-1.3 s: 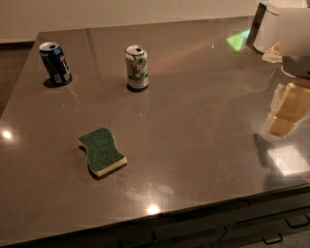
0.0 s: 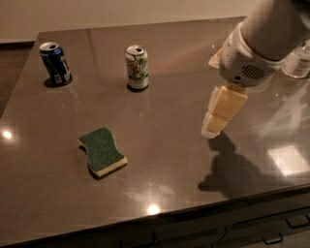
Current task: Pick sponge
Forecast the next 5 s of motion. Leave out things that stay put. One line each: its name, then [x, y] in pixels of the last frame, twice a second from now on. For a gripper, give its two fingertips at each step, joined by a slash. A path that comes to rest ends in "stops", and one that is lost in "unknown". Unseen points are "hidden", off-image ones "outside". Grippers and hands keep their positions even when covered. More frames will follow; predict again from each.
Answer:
green and yellow sponge: [102, 152] [102, 152] [102, 152] [102, 152] [102, 152] [102, 152] [102, 152] [97, 146] [97, 137] [100, 125] [107, 109]
robot gripper: [206, 136]/[210, 63] [175, 139]/[180, 69] [153, 149]/[156, 79] [134, 162]/[135, 92] [119, 176]/[118, 103] [115, 178]/[114, 110] [111, 174]/[111, 117] [109, 161]/[109, 127] [110, 147]/[111, 127] [115, 132]/[116, 118] [123, 116]/[124, 101]

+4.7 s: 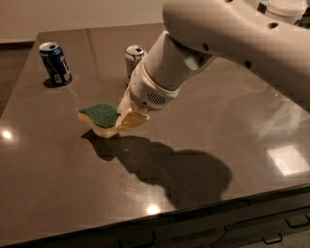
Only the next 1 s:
green and yellow sponge: [102, 120] [111, 104] [122, 89]
robot gripper: [117, 127]/[119, 112] [127, 111]/[128, 96] [139, 95]/[140, 81]

